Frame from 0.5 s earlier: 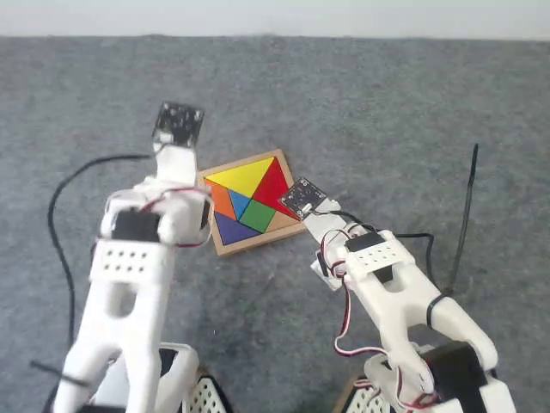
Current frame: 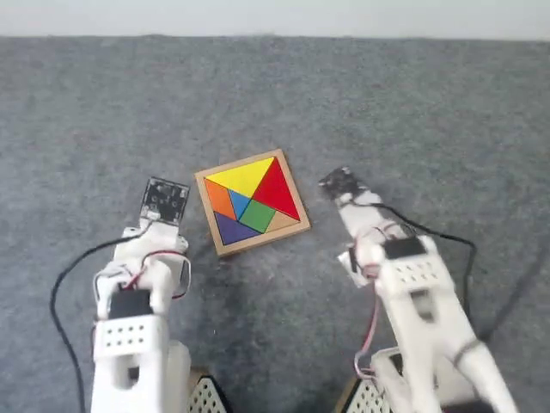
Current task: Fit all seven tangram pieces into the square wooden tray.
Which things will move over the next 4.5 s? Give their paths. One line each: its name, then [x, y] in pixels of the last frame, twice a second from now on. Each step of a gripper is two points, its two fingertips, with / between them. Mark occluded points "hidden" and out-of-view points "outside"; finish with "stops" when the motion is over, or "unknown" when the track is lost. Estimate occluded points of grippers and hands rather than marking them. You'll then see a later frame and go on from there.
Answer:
left gripper: [166, 240]/[157, 238] [168, 254]/[159, 253] [169, 268]/[161, 267] [169, 268]/[161, 267] [169, 268]/[161, 267] [169, 268]/[161, 267] [203, 279]/[197, 274] stops
right gripper: [354, 227]/[361, 223] [358, 252]/[365, 247] [362, 276]/[369, 271] [361, 281]/[368, 275] stops

